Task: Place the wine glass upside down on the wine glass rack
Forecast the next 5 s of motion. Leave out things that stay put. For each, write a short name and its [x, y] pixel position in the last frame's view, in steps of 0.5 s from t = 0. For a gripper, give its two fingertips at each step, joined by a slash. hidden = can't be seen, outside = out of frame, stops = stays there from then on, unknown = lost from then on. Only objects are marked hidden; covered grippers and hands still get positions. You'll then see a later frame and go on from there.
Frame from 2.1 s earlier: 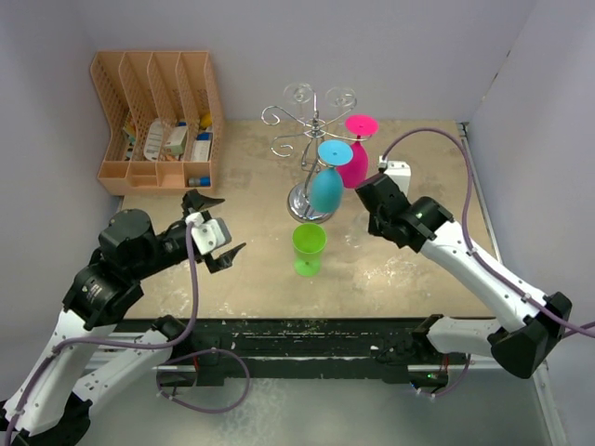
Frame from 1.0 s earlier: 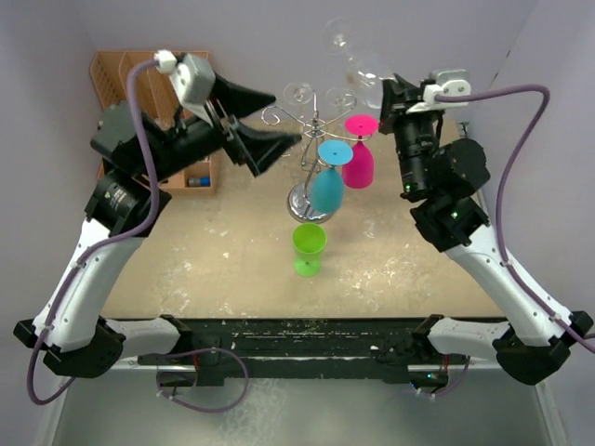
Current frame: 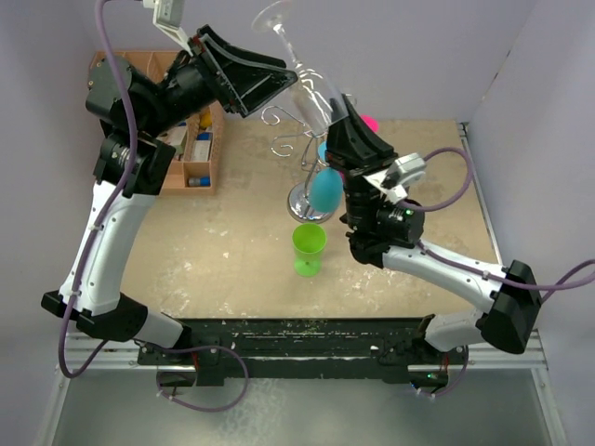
clear wine glass: [301, 78] [300, 80] [296, 83] [293, 84] [288, 85] [280, 88] [278, 85] [260, 98] [250, 152] [264, 143] [266, 142]
robot's left gripper: [284, 60]/[294, 71] [284, 62]/[295, 74] [290, 65]/[302, 76] [292, 58]/[295, 60] [289, 53]/[291, 56] [285, 51]/[287, 55] [288, 51]/[290, 54] [270, 63]/[272, 66] [256, 143]/[258, 146] [266, 137]/[268, 140] [262, 128]/[263, 131]
robot's right gripper: [339, 94]/[341, 93] [333, 98]/[335, 97] [328, 101]/[330, 100] [322, 104]/[325, 103] [313, 107]/[315, 106] [287, 121]/[295, 117] [263, 152]/[289, 133] [333, 173]/[371, 150] [350, 173]/[396, 142] [347, 186]/[389, 158] [346, 184]/[389, 158]

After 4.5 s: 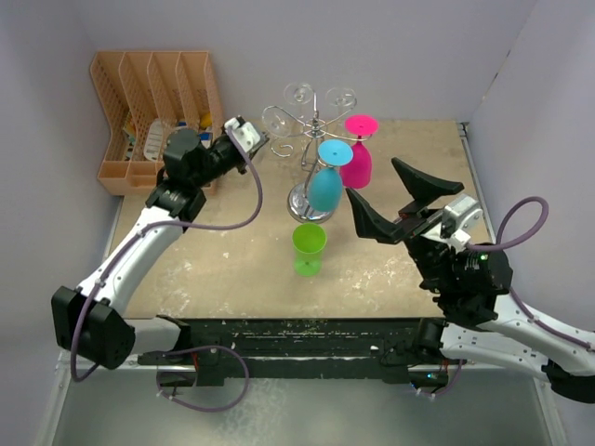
clear wine glass: [265, 142] [266, 142] [267, 142] [268, 142] [269, 140] [278, 147] [281, 150] [278, 143] [276, 137] [268, 128] [264, 131]
robot's left gripper: [266, 134]/[268, 137] [262, 129]/[264, 132] [268, 137]/[270, 140] [272, 138]/[274, 140] [274, 133]/[276, 135] [281, 143]/[283, 145] [286, 140]/[288, 142] [281, 133]/[283, 134] [281, 125]/[283, 126] [272, 116]/[274, 117] [270, 120]/[273, 122]
robot's right gripper: [346, 186]/[388, 158] [346, 184]/[389, 158] [327, 184]/[369, 160] [334, 180]/[377, 161] [334, 183]/[376, 166] [335, 175]/[378, 160] [330, 168]/[374, 153] [327, 169]/[371, 153] [326, 166]/[370, 150] stops

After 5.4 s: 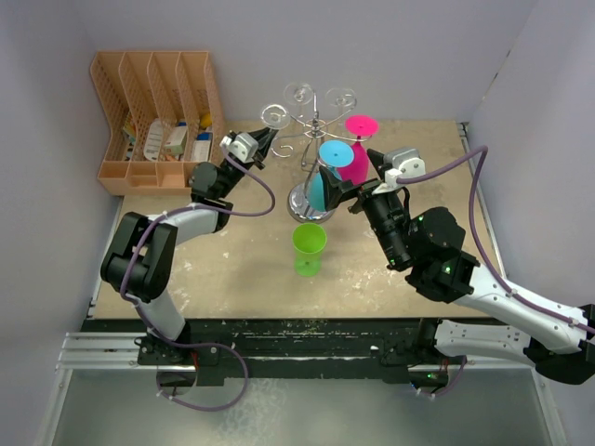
green wine glass: [309, 248] [309, 248] [309, 248] [309, 248] [309, 248] [309, 248] [309, 248] [309, 248] [308, 249] [306, 250] [297, 256]
robot's left gripper: [275, 127]/[277, 129] [276, 128]/[280, 132] [273, 124]/[285, 136] [264, 126]/[285, 146] [237, 132]/[262, 153] [223, 177]/[246, 202] [202, 187]/[229, 211] [188, 196]/[218, 218] [182, 196]/[214, 217] [182, 197]/[214, 218] [190, 204]/[220, 227]
robot's right gripper: [322, 164]/[367, 149] [322, 164]/[367, 148] [322, 163]/[367, 148] [324, 164]/[369, 148] [347, 175]/[391, 158] [349, 221]/[382, 202] [325, 255]/[339, 250] [324, 245]/[338, 243] [318, 242]/[330, 241] [320, 241]/[330, 240] [315, 241]/[315, 241]

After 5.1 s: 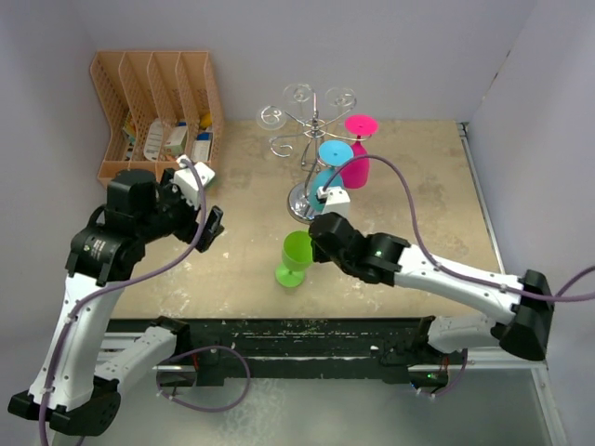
green wine glass: [296, 257] [309, 200] [291, 111] [263, 101] [262, 96] [257, 97] [247, 103] [246, 128] [261, 167] [271, 191] [278, 195]
robot's left gripper: [195, 203]/[223, 228] [206, 193]/[218, 252] [206, 102]/[231, 137] [259, 75]/[265, 81] [257, 65]/[257, 65] [259, 63]/[259, 63] [256, 71]/[256, 71] [255, 126]/[256, 127] [266, 191]/[266, 192] [277, 180]/[278, 180] [284, 185]/[284, 186]
robot's right gripper: [314, 241]/[315, 241] [341, 180]/[342, 180] [333, 112]/[334, 112] [295, 122]/[296, 122] [291, 128]/[292, 128] [279, 137]/[281, 135] [271, 172]/[303, 151] [361, 155]/[417, 130] [369, 151]/[418, 139] [365, 153]/[413, 146] [351, 140]/[401, 135]

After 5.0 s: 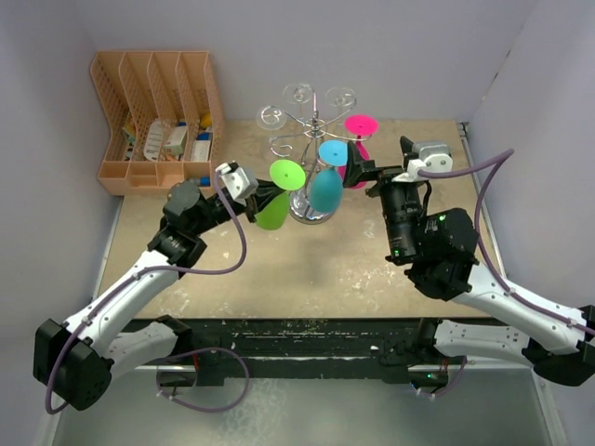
green wine glass: [278, 195] [288, 186] [290, 172] [293, 166] [292, 161] [284, 156] [274, 157] [279, 164] [283, 170] stops
robot's left gripper: [284, 185]/[285, 186] [294, 176]/[294, 177] [294, 164]/[295, 165] [296, 156]/[297, 157] [296, 152]/[297, 152] [286, 146]/[287, 147] [277, 147]/[278, 147] [284, 158]/[285, 159] [286, 159]/[290, 163] [266, 146]/[294, 175] [218, 148]/[251, 171]
robot's right gripper: [351, 140]/[401, 135] [354, 147]/[401, 143] [353, 149]/[400, 145] [354, 149]/[401, 145] [351, 150]/[398, 146] [353, 150]/[400, 146] [354, 150]/[401, 145] [358, 150]/[405, 145] [359, 149]/[406, 145] [351, 151]/[399, 145] [373, 168]/[419, 164]

